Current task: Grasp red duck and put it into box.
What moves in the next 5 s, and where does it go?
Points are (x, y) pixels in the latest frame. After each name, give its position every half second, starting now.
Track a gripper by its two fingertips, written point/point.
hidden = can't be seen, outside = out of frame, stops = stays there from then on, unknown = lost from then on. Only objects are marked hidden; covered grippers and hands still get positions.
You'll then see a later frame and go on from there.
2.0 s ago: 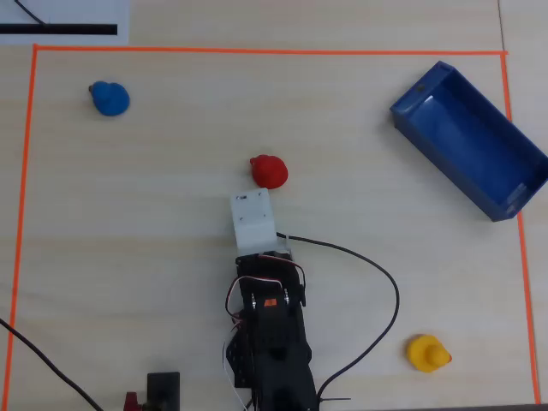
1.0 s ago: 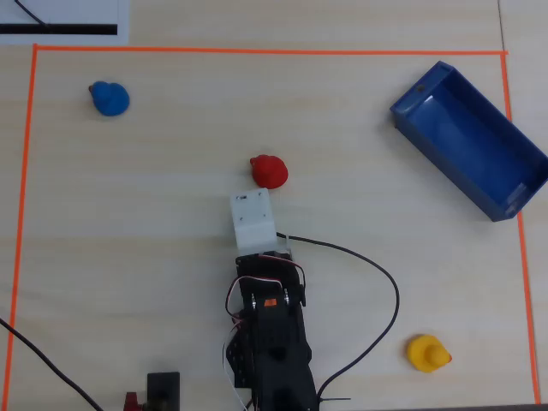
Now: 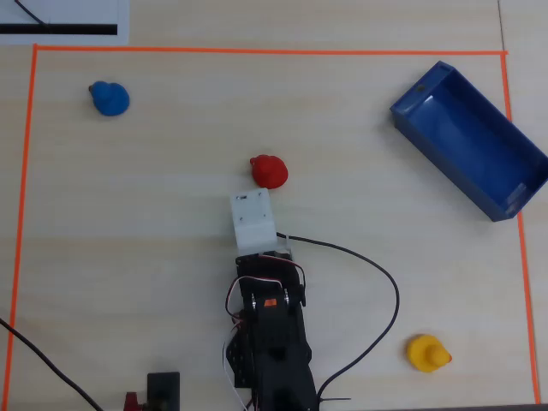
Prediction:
gripper: (263, 258)/(263, 258) (263, 258)/(263, 258) (265, 257)/(263, 258) (269, 256)/(269, 256) (269, 217)/(269, 217) (254, 156)/(238, 156) (265, 158)/(238, 160) (277, 160)/(251, 161) (277, 169)/(251, 171) (278, 165)/(252, 167) (279, 160)/(273, 160)

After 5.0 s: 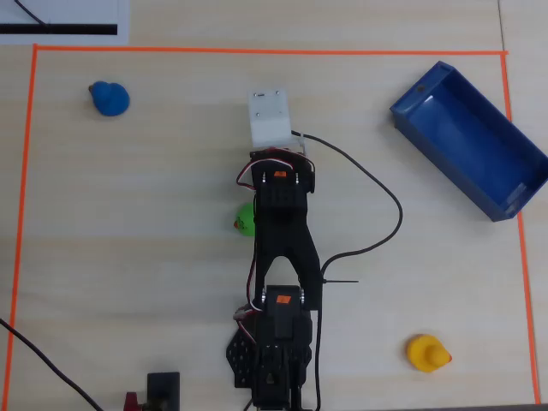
red duck: (273, 164) (353, 105) hidden hidden hidden hidden (467, 123) stops
gripper: (279, 160)/(273, 160) (356, 99)/(350, 97) (461, 97)/(455, 93) (481, 111)/(476, 107) (482, 121)/(473, 114) (497, 113)/(482, 94) (408, 109)/(408, 109) (285, 199)/(285, 199) (269, 249)/(269, 249) (267, 257)/(267, 257) (267, 256)/(267, 256)

